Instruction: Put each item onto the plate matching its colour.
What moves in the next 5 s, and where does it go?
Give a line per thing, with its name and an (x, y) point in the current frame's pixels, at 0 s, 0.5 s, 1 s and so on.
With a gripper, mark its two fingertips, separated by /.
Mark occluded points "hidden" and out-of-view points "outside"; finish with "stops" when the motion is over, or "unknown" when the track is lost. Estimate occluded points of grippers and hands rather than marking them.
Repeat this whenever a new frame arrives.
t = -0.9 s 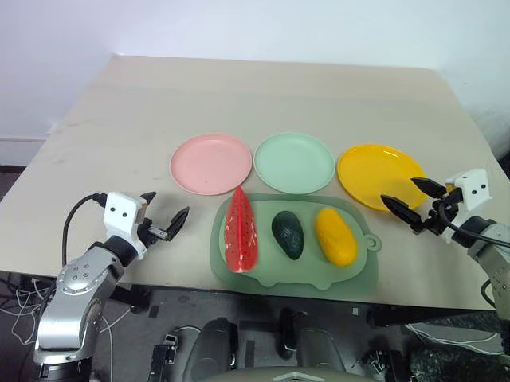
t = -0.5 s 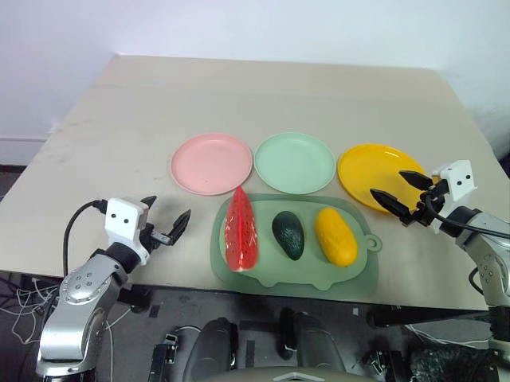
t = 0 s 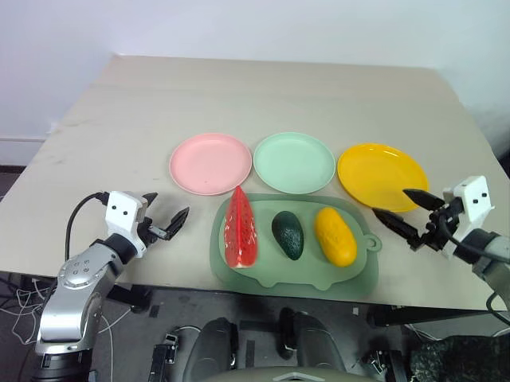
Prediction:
yellow mango: (335, 236) (335, 236) (335, 236) (359, 205) (382, 173) (381, 174) (381, 174) hidden hidden hidden hidden
dark green avocado: (288, 235) (288, 235) (288, 235) (286, 235) (285, 235) (284, 234) (284, 234) (287, 209) (290, 178) (292, 159) (288, 162)
left gripper: (158, 193)/(189, 208) (168, 187)/(197, 203) (175, 182)/(202, 199) (169, 181)/(198, 197) (163, 181)/(194, 196) (165, 180)/(197, 195) (169, 180)/(200, 195) (171, 184)/(201, 200) (173, 189)/(202, 206) (176, 199)/(204, 220) (196, 183)/(223, 209)
right gripper: (372, 208)/(402, 190) (341, 225)/(373, 209) (314, 239)/(348, 224) (338, 210)/(368, 193) (362, 181)/(387, 162) (320, 208)/(343, 185) (284, 231)/(307, 210) (279, 213)/(301, 193) (281, 185)/(302, 165) (282, 168)/(304, 146) (294, 173)/(318, 149)

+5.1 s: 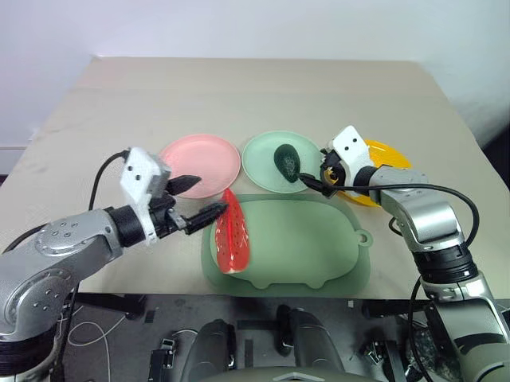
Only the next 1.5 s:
dark green avocado: (287, 162) (292, 162) (296, 162) (298, 162)
red watermelon slice: (232, 233) (236, 235) (223, 202) (208, 160)
left gripper: (201, 178)/(228, 205) (222, 206)/(251, 224) (211, 186)/(240, 198) (193, 156)/(221, 160)
right gripper: (297, 175)/(321, 150) (308, 189)/(328, 160) (298, 219)/(312, 185) (289, 235)/(302, 201)

